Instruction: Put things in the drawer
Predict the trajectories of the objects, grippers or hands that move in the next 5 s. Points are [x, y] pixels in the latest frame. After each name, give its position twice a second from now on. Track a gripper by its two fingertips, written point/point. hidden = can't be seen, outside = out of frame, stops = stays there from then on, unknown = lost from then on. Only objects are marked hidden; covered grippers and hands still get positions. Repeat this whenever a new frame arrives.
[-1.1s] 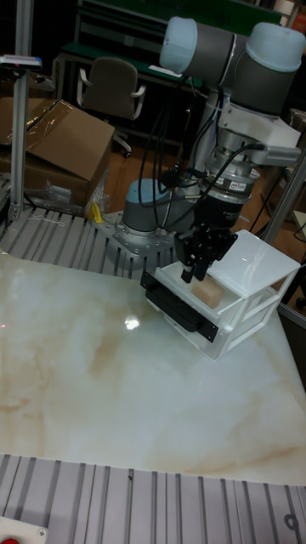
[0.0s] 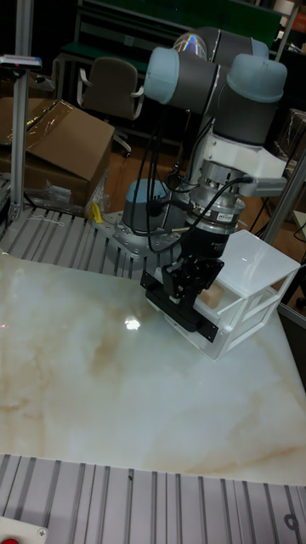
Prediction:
white drawer with black handle: [211, 293] [211, 293] [211, 293] [211, 293] [211, 293] [212, 293] [212, 293] [212, 293] [212, 293] [213, 292] [218, 288]
wooden block: [208, 293] [208, 293] [208, 293] [208, 293] [209, 292] [209, 292] [209, 292] [209, 292] [209, 292] [210, 292] [215, 289]
black two-finger gripper: [181, 313]/[184, 312] [178, 317]/[181, 315] [174, 320]/[178, 319] [174, 321]/[177, 320] [178, 314]/[181, 313] [180, 311]/[183, 310] [177, 314]/[180, 313] [174, 318]/[177, 316] [173, 321]/[176, 320] [175, 323]/[179, 322] [178, 317]/[182, 316]

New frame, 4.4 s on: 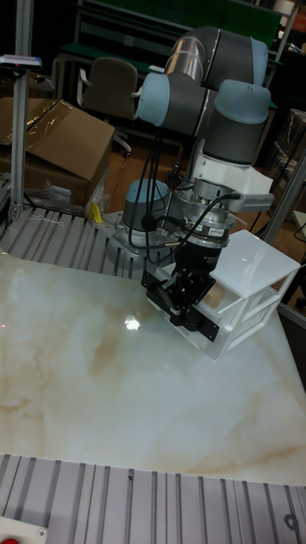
white drawer with black handle: [212, 293] [217, 289] [221, 286] [226, 283] [230, 281] [233, 279] [236, 278] [239, 277] stops
wooden block: [209, 292] [214, 289] [219, 286] [224, 284] [228, 282] [231, 281] hidden hidden hidden hidden hidden
black two-finger gripper: [175, 325]/[178, 323] [178, 318]/[181, 317] [181, 312]/[184, 311] [185, 308]/[188, 306] [188, 304]/[191, 303] [191, 302]/[194, 301] [195, 301]/[198, 299] [198, 299]/[202, 297] [195, 297]/[198, 296] [180, 296]/[184, 295] [164, 294]/[167, 294]

